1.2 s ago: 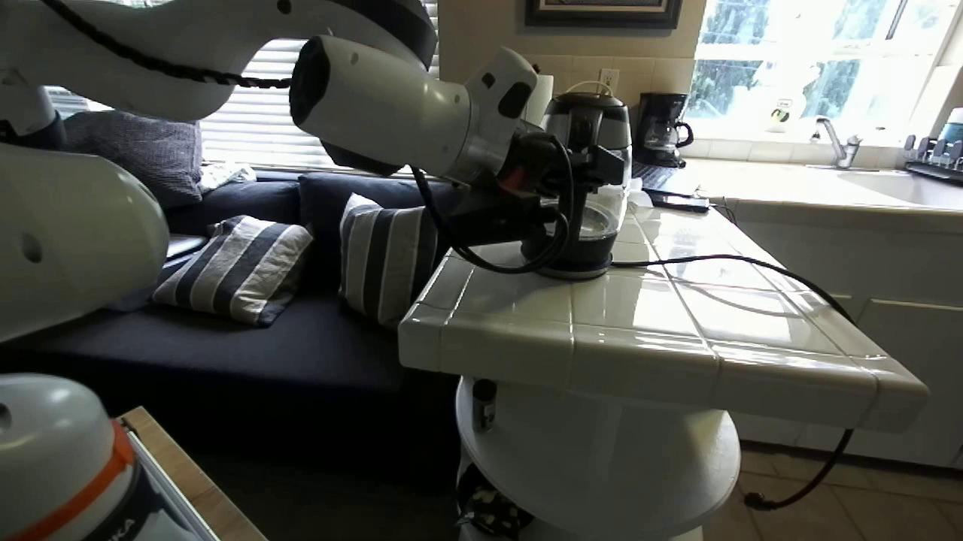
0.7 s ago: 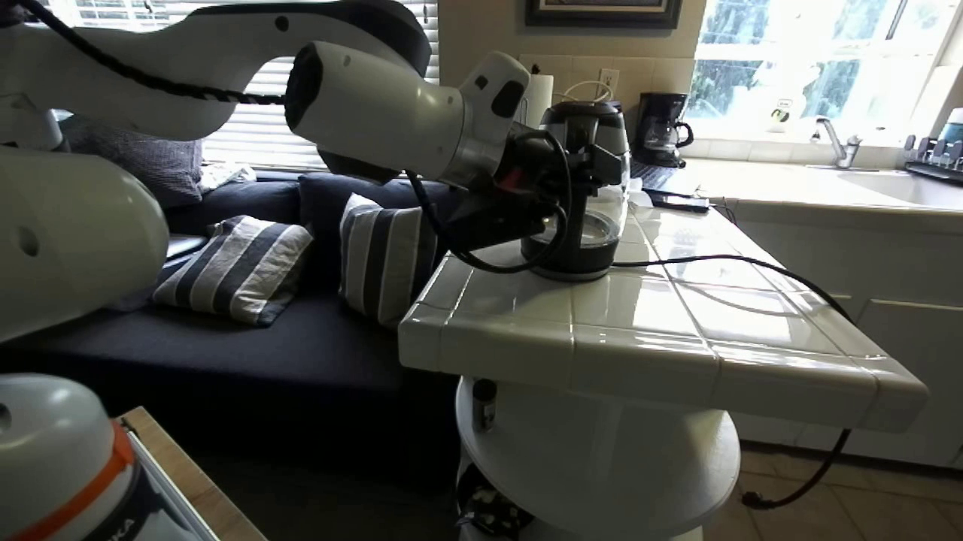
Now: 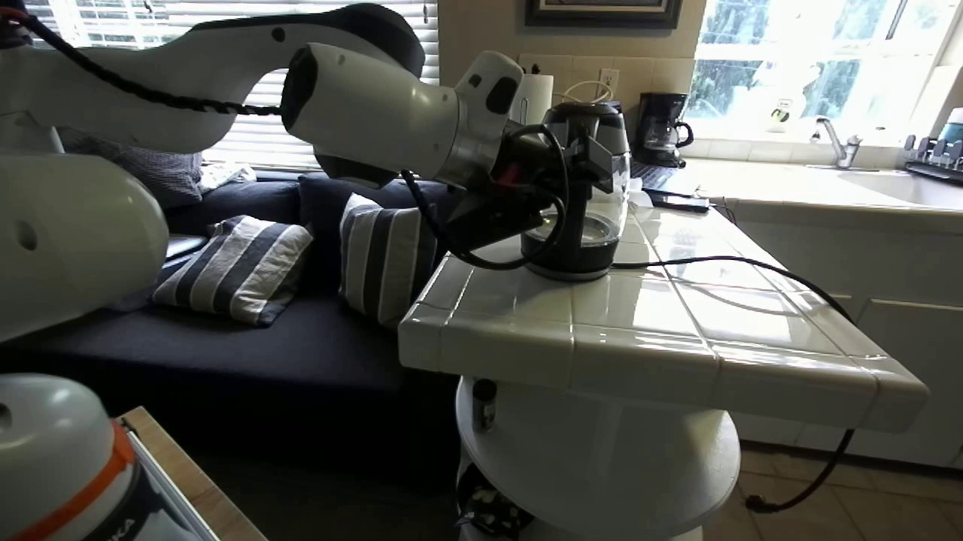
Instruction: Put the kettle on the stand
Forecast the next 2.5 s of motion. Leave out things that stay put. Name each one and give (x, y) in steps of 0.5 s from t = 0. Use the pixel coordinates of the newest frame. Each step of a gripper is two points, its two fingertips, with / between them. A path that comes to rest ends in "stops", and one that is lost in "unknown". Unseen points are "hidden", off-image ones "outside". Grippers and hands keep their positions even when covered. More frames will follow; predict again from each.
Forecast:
gripper: (609, 187)/(590, 195) (613, 180)/(562, 195) (585, 169)/(528, 177) (566, 167)/(507, 164) (541, 157)/(482, 141) (544, 144)/(485, 120)

